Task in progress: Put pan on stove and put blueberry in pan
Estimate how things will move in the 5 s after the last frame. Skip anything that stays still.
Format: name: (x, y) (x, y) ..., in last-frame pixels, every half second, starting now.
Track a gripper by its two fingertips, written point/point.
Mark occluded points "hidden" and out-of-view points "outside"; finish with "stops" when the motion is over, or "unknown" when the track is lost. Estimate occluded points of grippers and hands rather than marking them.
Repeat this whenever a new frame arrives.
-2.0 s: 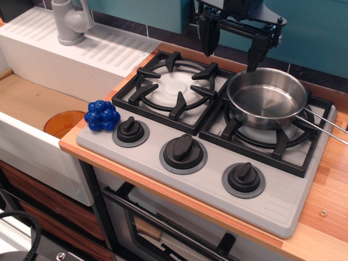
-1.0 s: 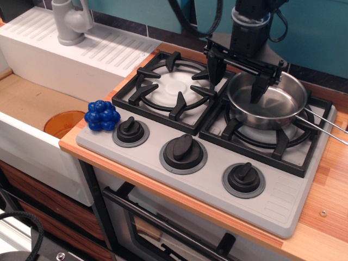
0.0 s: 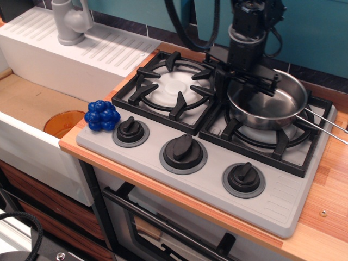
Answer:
small steel pan: (270, 101) (264, 97) (263, 83) (231, 55) (198, 27) (188, 48) (177, 70) (179, 71) (169, 80) stops
black robot gripper: (220, 101)/(241, 110) (217, 87)/(231, 93) (215, 64)/(226, 68) (185, 37)/(194, 41) (154, 10)/(162, 14) (147, 35)/(154, 39) (140, 59)/(147, 65) (143, 58)/(152, 63) (135, 44)/(156, 52) (133, 41)/(164, 54) (135, 32)/(166, 47)

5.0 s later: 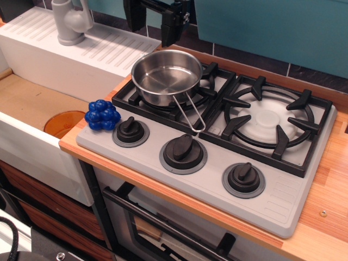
blue toy blueberry cluster: (102, 116) (102, 116) (102, 116) (102, 116) (102, 116) (100, 116) (89, 117) (86, 76) (123, 36) (162, 44) (169, 57)
black robot gripper: (135, 32)/(166, 47) (98, 36)/(131, 54) (64, 58)/(97, 80) (58, 85)/(92, 107) (75, 107)/(107, 129) (82, 114)/(111, 134) (76, 122)/(101, 136) (70, 79)/(100, 95) (105, 39)/(139, 54) (143, 47)/(177, 62) (150, 55)/(184, 70)

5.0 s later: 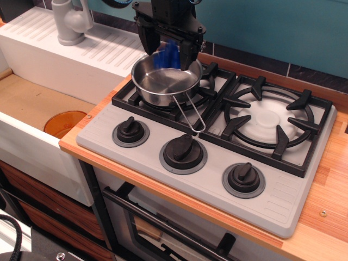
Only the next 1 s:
blue toy blueberry cluster: (169, 57) (175, 78) (160, 82)
black robot gripper: (150, 55)/(184, 70) (145, 55)/(180, 72) (141, 46)/(179, 62)

